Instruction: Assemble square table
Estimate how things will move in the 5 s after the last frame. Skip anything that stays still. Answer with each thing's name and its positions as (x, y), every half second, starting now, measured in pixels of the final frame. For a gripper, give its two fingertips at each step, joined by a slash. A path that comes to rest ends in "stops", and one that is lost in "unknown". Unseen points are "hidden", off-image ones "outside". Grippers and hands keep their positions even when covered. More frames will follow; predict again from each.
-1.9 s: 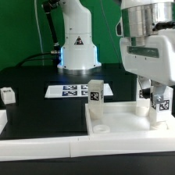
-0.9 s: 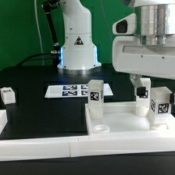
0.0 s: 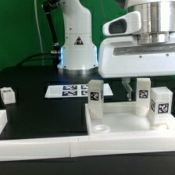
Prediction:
gripper: (137, 100)/(172, 99) (143, 102)/(171, 101) (150, 102)/(166, 102) (152, 101)/(165, 104) (159, 100)/(164, 104) (163, 93)/outside (148, 98)/outside (152, 99)/outside (155, 99)/(170, 101) (162, 98)/(170, 102) (157, 98)/outside

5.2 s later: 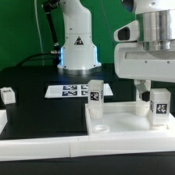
gripper: (150, 101)/outside (146, 102)/outside (154, 102)/outside (153, 103)/(167, 105) (156, 102)/(163, 106) (151, 102)/outside (146, 103)/outside (155, 104)/(171, 105) (155, 103)/(168, 106) (156, 102)/(163, 108) (145, 103)/(173, 107)

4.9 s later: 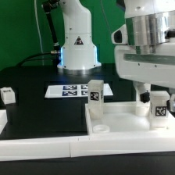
gripper: (146, 103)/(173, 108) (140, 104)/outside (146, 105)/(170, 105) (150, 104)/(165, 106) (157, 103)/(162, 108) (154, 101)/(164, 110) (149, 103)/outside (147, 105)/(173, 109) (153, 105)/(166, 108) (154, 105)/(159, 110) (158, 104)/(157, 111)

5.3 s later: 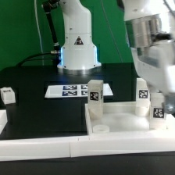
gripper: (158, 102)/(172, 110) (153, 105)/outside (147, 106)/outside (152, 107)/(167, 109) (151, 107)/(159, 111) (154, 106)/(154, 112) (156, 105)/(151, 114) (140, 86)/(134, 97) (131, 83)/(124, 93) (102, 76)/(98, 83) (73, 72)/(77, 75)

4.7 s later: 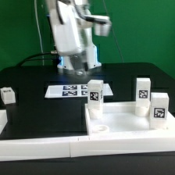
gripper: (78, 71)/(75, 76) (68, 74)/(77, 76) (26, 87)/(43, 87) (22, 89)/(46, 87) (7, 93)/(34, 90) (4, 93)/(31, 90) outside/(23, 89) outside/(20, 93) outside/(18, 93) outside/(20, 95) outside/(20, 94)

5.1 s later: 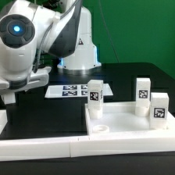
white table leg with tags: (8, 95) (8, 95) (11, 95) (21, 83) (29, 75) (37, 68) (45, 61) (61, 66) (79, 68) (107, 61) (129, 55)
gripper: outside/(20, 93) (2, 98)/(17, 94) (4, 97)/(14, 95) (13, 86)/(23, 84) (8, 81)/(19, 79) (41, 60)/(54, 58) (39, 58)/(52, 56) (71, 65)/(85, 64) (66, 61)/(81, 63) (82, 75)/(96, 75) (121, 40)/(137, 39)

